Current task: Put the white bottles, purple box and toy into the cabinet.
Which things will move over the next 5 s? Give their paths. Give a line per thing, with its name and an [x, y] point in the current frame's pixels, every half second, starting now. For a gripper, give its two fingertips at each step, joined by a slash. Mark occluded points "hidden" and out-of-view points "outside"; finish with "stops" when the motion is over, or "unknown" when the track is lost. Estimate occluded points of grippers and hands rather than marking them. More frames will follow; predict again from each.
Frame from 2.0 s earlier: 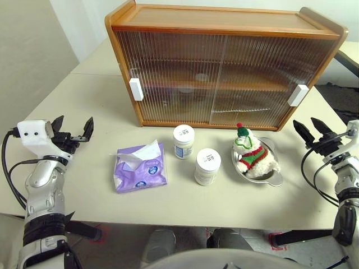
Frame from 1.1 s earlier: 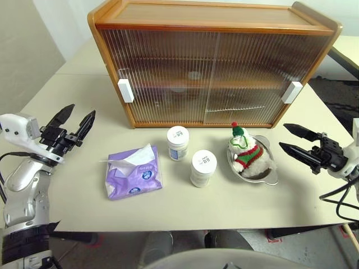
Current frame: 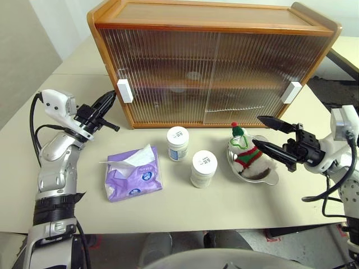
ribbed glass sliding door: [164, 75] [169, 76] [190, 75] [215, 75] [237, 75] [234, 75] [232, 75] [228, 76] [228, 76] [227, 76] [231, 76]
purple tissue pack: [134, 174] [130, 174] [129, 175] [129, 175] [128, 177] [125, 178] [123, 180] [120, 182] [121, 182] [124, 167] [130, 131]
white bottle with blue label: [178, 144] [174, 143] [173, 144] [171, 145] [169, 145] [167, 146] [165, 146] [163, 147] [163, 147] [162, 147] [166, 146]
white bottle: [204, 169] [200, 168] [199, 168] [197, 168] [196, 168] [194, 168] [192, 168] [190, 168] [190, 168] [189, 169] [192, 168]
left gripper: [114, 90]/[116, 92] [124, 97]/[126, 99] [144, 96]/[145, 98] [167, 94]/[169, 97] [188, 92]/[189, 95] [149, 114]/[156, 119] [110, 135]/[123, 143] [100, 158]/[111, 163] [107, 171]/[111, 178] [109, 160]/[112, 164] [111, 125]/[114, 129]
right gripper: [252, 140]/[257, 117] [251, 138]/[256, 115] [249, 139]/[255, 115] [248, 139]/[254, 116] [248, 140]/[254, 117] [247, 139]/[252, 116] [246, 139]/[251, 115] [245, 142]/[251, 117] stops

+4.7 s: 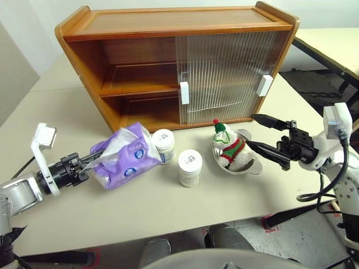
ribbed glass sliding door: [228, 76] [233, 76] [237, 76] [238, 76] [239, 76] [239, 76] [241, 76] [242, 76] [241, 76] [237, 76] [236, 76]
purple tissue pack: [125, 156] [134, 115] [140, 81] [142, 65] [148, 63] [158, 67] [159, 67] [160, 66] [157, 62] [150, 58] [146, 57]
white bottle with blue label: [164, 147] [167, 145] [170, 144] [171, 143] [172, 143] [172, 142] [173, 142] [173, 142] [172, 143] [170, 143] [169, 143]
white bottle: [190, 168] [193, 167] [196, 166] [197, 165] [197, 165] [197, 165] [198, 165] [199, 165] [198, 165] [196, 165] [195, 165]
left gripper: [106, 149]/[108, 152] [115, 110]/[117, 114] [121, 79]/[124, 83] [124, 64]/[127, 67] [132, 56]/[135, 62] [140, 49]/[144, 60] [134, 69]/[149, 74] [149, 86]/[160, 88] [161, 78]/[163, 80] [156, 69]/[159, 70] [149, 69]/[152, 71]
right gripper: [246, 141]/[251, 115] [244, 144]/[248, 118] [243, 145]/[247, 119] [242, 145]/[246, 119] [241, 146]/[246, 120] [240, 147]/[245, 120] [238, 146]/[243, 120] [237, 146]/[242, 120] [237, 150]/[241, 123] stops

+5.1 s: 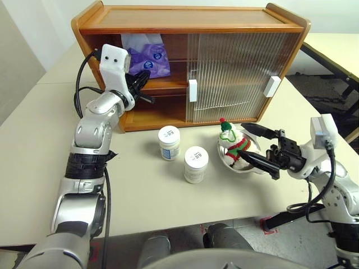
white bottle with blue label: [169, 143] [167, 144] [166, 144] [166, 145] [166, 145] [168, 143] [165, 129] [162, 115] [161, 104] stops
left gripper: [148, 70]/[150, 72] [153, 70]/[162, 77] [139, 112]/[152, 129] [146, 144]/[156, 163] [157, 146]/[168, 164] [168, 142]/[179, 157] [161, 129]/[176, 141] [154, 116]/[172, 124] [152, 106]/[171, 111] stops
right gripper: [237, 151]/[241, 124] [236, 151]/[240, 124] [237, 153]/[240, 125] [236, 153]/[238, 124] [235, 153]/[237, 125] [234, 154]/[237, 126] [234, 155]/[237, 127] [233, 157]/[236, 128] [232, 158]/[235, 129] stops

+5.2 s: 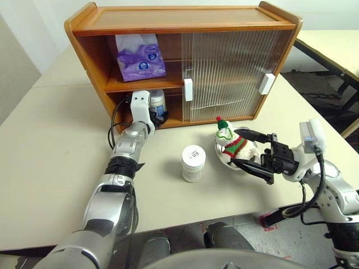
ribbed glass sliding door: [231, 74] [231, 74] [230, 74] [230, 74] [230, 74] [230, 74] [229, 74] [229, 74] [226, 74] [223, 74] [222, 74]
purple tissue pack: [141, 58] [141, 58] [140, 58] [141, 58] [141, 58] [140, 58] [140, 58] [139, 59] [136, 60] [133, 60] [132, 61]
white bottle with blue label: [158, 104] [157, 104] [156, 104] [156, 104] [157, 104] [164, 103] [171, 102] [173, 102] [172, 102] stops
left gripper: [148, 106]/[168, 111] [143, 108]/[169, 112] [137, 112]/[167, 117] [140, 111]/[153, 113] [141, 109]/[144, 110] [150, 105]/[153, 106] [158, 101]/[162, 103] [161, 102]/[164, 103] [160, 110]/[163, 111] [157, 126]/[160, 128] [165, 140]/[170, 152]

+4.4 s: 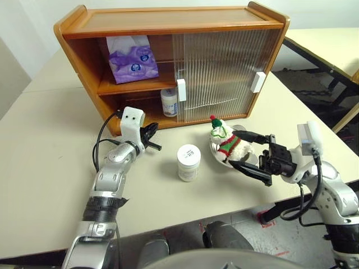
white bottle: [188, 163] [188, 163] [187, 164] [187, 164] [188, 164] [166, 137] [152, 118] [150, 109] [148, 107] [145, 105] [144, 106]
left gripper: [155, 123]/[158, 123] [163, 137]/[168, 147] [172, 152]/[177, 172] [182, 160]/[188, 185] [188, 160]/[194, 181] [161, 135]/[176, 147] [144, 119]/[163, 125] [141, 111]/[161, 116] [138, 110]/[158, 113] [135, 108]/[154, 110] [131, 109]/[158, 110]

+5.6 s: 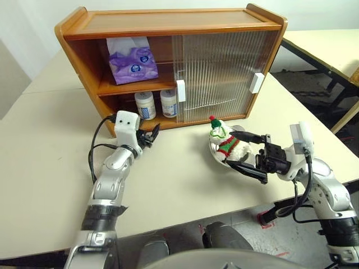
ribbed glass sliding door: [222, 75] [227, 75] [224, 75] [212, 75] [180, 78] [154, 80] [129, 82] [133, 80] stops
purple tissue pack: [132, 61] [138, 61] [135, 61] [127, 62] [124, 63] [126, 63] [127, 63] [133, 61] stops
white bottle with blue label: [169, 103] [173, 103] [171, 103] [164, 105] [162, 105] [163, 105] [164, 105] [169, 103] stops
white bottle: [146, 105] [149, 105] [148, 105] [141, 107] [139, 108] [139, 108] [140, 108] [145, 106] stops
left gripper: [134, 119]/[160, 123] [191, 109]/[195, 110] [200, 93]/[203, 94] [185, 87]/[187, 89] [159, 89]/[162, 90] [134, 90]/[136, 91] [108, 92]/[111, 93] [121, 99]/[133, 104] [134, 128]/[151, 145] [139, 141]/[152, 163] [141, 134]/[155, 156]
right gripper: [225, 161]/[229, 133] [224, 161]/[229, 132] [223, 161]/[227, 134] [222, 164]/[225, 136] [222, 164]/[226, 136] [223, 165]/[226, 137] [223, 165]/[226, 136] [233, 154]/[237, 129] [255, 117]/[259, 110] [270, 89]/[271, 86] [268, 84]/[270, 82]

